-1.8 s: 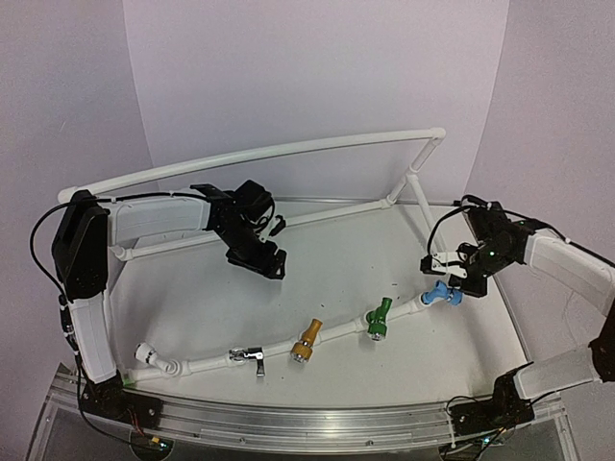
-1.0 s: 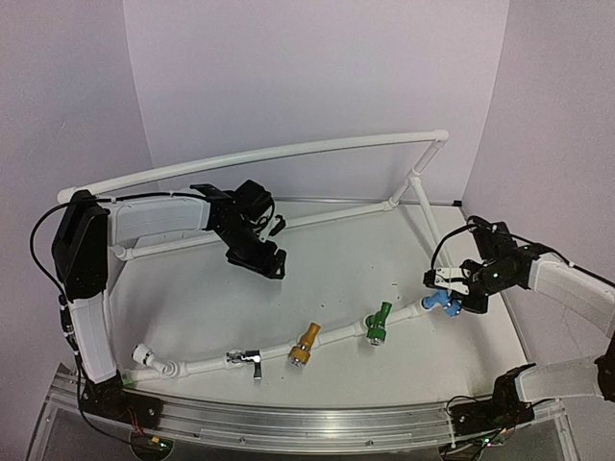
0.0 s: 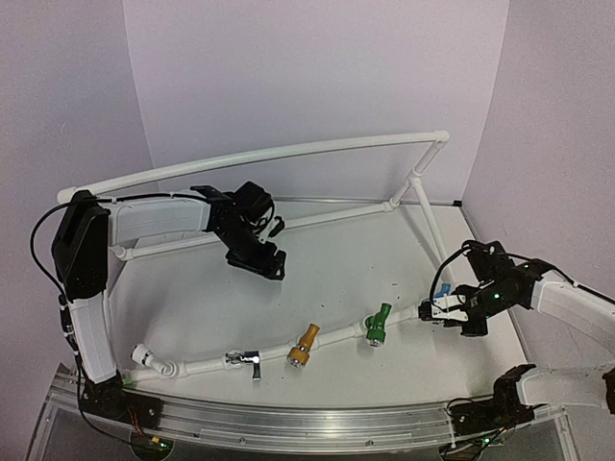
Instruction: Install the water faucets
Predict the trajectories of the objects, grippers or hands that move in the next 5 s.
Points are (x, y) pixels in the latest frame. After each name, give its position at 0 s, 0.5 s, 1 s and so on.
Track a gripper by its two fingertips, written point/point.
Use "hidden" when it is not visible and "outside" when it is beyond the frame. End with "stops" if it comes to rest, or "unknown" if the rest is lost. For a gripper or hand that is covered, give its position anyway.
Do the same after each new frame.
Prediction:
blue faucet: (437, 303) (435, 304) (434, 287) (437, 272) (440, 268) (440, 268) (440, 268) (441, 269) (444, 274) (447, 287) (448, 292)
green faucet: (378, 326) (378, 325) (381, 314) (388, 302) (388, 302) (388, 303) (388, 303) (388, 303) (388, 304) (386, 315) (385, 319)
orange faucet: (303, 348) (304, 347) (310, 338) (322, 328) (323, 327) (323, 327) (323, 327) (323, 328) (322, 329) (316, 339) (314, 342)
chrome faucet: (246, 360) (247, 360) (255, 354) (267, 346) (268, 346) (268, 347) (268, 347) (268, 347) (266, 348) (260, 355) (258, 357)
white faucet: (151, 359) (152, 359) (159, 356) (171, 353) (172, 354) (172, 354) (172, 354) (172, 355) (170, 355) (163, 359) (160, 360)
left gripper: (283, 252)/(272, 244) (283, 253)/(272, 245) (285, 242)/(274, 235) (283, 218)/(271, 211) (282, 216)/(270, 210) (281, 222)/(270, 215) (281, 224)/(271, 218) stops
right gripper: (446, 325)/(443, 317) (419, 308)/(418, 300) (417, 281)/(416, 273) (422, 268)/(422, 260) (430, 238)/(432, 230) (441, 245)/(443, 238) (453, 255)/(455, 246) (438, 240)/(441, 232) (452, 258)/(454, 249) (455, 275)/(457, 266) (455, 286)/(457, 277)

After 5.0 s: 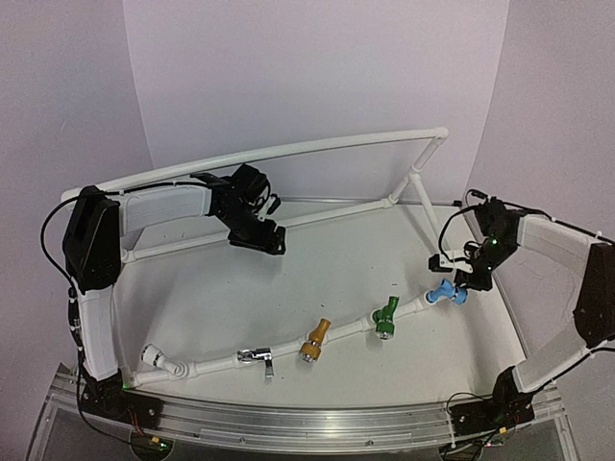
blue faucet: (448, 292) (447, 297) (446, 298) (445, 299) (444, 300) (442, 299) (439, 292) (444, 291) (447, 298) (449, 307) (450, 320)
green faucet: (385, 319) (384, 322) (384, 322) (384, 322) (384, 322) (384, 322) (384, 322) (384, 322) (383, 328) (382, 333) (379, 344)
orange faucet: (314, 342) (311, 345) (311, 345) (311, 345) (311, 345) (311, 345) (311, 345) (312, 345) (308, 349) (305, 353) (299, 362)
chrome faucet: (258, 357) (255, 359) (255, 359) (255, 359) (255, 359) (255, 359) (255, 359) (255, 359) (252, 362) (248, 365) (241, 371)
white faucet: (160, 360) (158, 360) (158, 360) (158, 360) (158, 360) (158, 360) (158, 360) (158, 360) (155, 362) (151, 362) (144, 363)
right gripper: (455, 286)/(456, 278) (463, 296)/(465, 289) (463, 307)/(463, 299) (462, 319)/(461, 309) (458, 326)/(456, 316) (440, 320)/(439, 310) (421, 290)/(421, 280) (443, 279)/(439, 271) (457, 288)/(454, 281) (461, 303)/(458, 296) (460, 312)/(457, 305)

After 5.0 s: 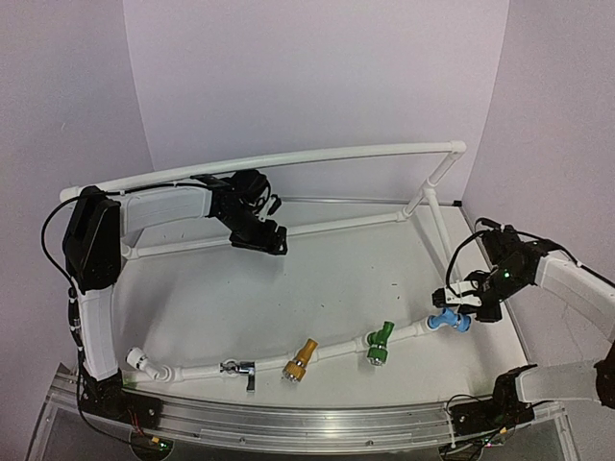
white PVC pipe frame: (280, 252) (281, 252) (285, 247) (289, 240) (292, 236) stops
blue faucet: (450, 320) (451, 321) (452, 317) (453, 306) (454, 301) stops
green faucet: (379, 344) (379, 345) (382, 340) (384, 328) (387, 321) stops
orange faucet: (299, 362) (299, 363) (302, 356) (308, 342) (311, 336) stops
chrome faucet: (241, 371) (241, 371) (245, 364) (251, 351) (255, 345) stops
white faucet: (144, 363) (144, 363) (149, 355) (158, 343) (163, 338) stops
left gripper: (283, 227)/(273, 220) (289, 232)/(278, 224) (282, 226)/(272, 219) (274, 216)/(262, 209) (283, 221)/(270, 214) (286, 225)/(273, 217) (289, 235)/(276, 228) stops
right gripper: (461, 314)/(457, 307) (448, 277)/(450, 268) (435, 243)/(438, 235) (431, 227)/(434, 220) (439, 237)/(442, 230) (454, 259)/(456, 252) (474, 295)/(475, 287) (480, 316)/(480, 308) (479, 324)/(480, 315) (467, 332)/(468, 322) (467, 329)/(466, 316)

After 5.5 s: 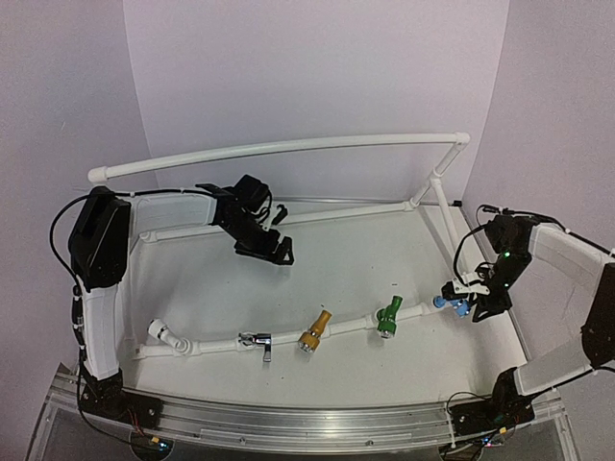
blue faucet: (453, 301) (447, 304) (442, 306) stops
green faucet: (388, 318) (384, 319) (378, 319) stops
orange faucet: (313, 332) (308, 333) (302, 333) stops
chrome faucet: (258, 342) (253, 342) (247, 341) stops
right gripper: (473, 322)/(470, 305) (462, 322)/(461, 304) (455, 323)/(454, 301) (456, 324)/(449, 293) (458, 324)/(443, 287) (452, 321)/(435, 282) (448, 318)/(432, 286) (447, 315)/(432, 290) (445, 313)/(432, 292) (442, 311)/(430, 290) (444, 325)/(426, 293)

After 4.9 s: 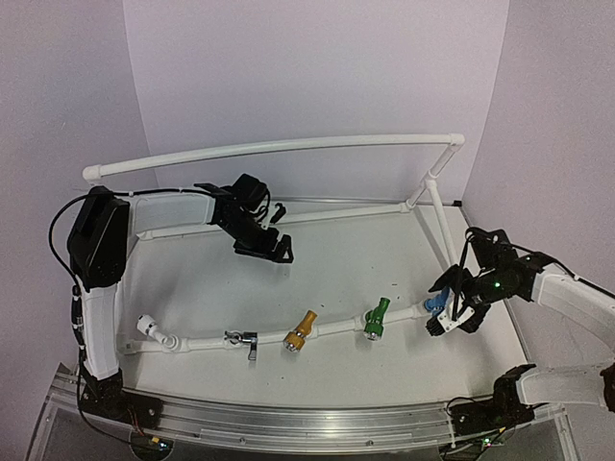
right gripper: (446, 325)/(428, 291) (440, 324)/(423, 297) (434, 324)/(419, 303) (426, 317)/(411, 297) (413, 305)/(401, 280) (404, 292)/(401, 263) (410, 308)/(406, 271) (400, 290)/(399, 262) (417, 277)/(419, 256) (445, 290)/(445, 267) (450, 309)/(449, 279)

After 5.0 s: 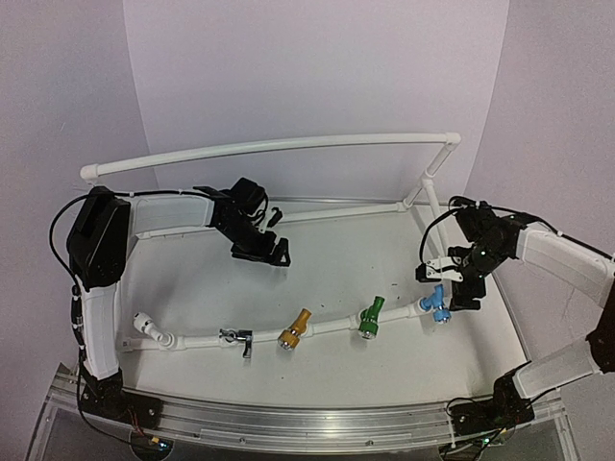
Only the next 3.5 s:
blue faucet: (436, 304) (432, 305) (428, 306) (426, 303) (424, 296) stops
left gripper: (285, 238)/(273, 231) (285, 238)/(273, 231) (285, 238)/(273, 231) (285, 238)/(273, 231) (285, 238)/(273, 231) (285, 238)/(273, 231) (282, 220)/(268, 215) (243, 213)/(228, 210)
right gripper: (450, 309)/(449, 279) (441, 314)/(437, 283) (432, 318)/(426, 287) (422, 317)/(417, 286) (411, 308)/(411, 277) (405, 300)/(409, 269) (394, 259)/(405, 248) (398, 236)/(405, 229)

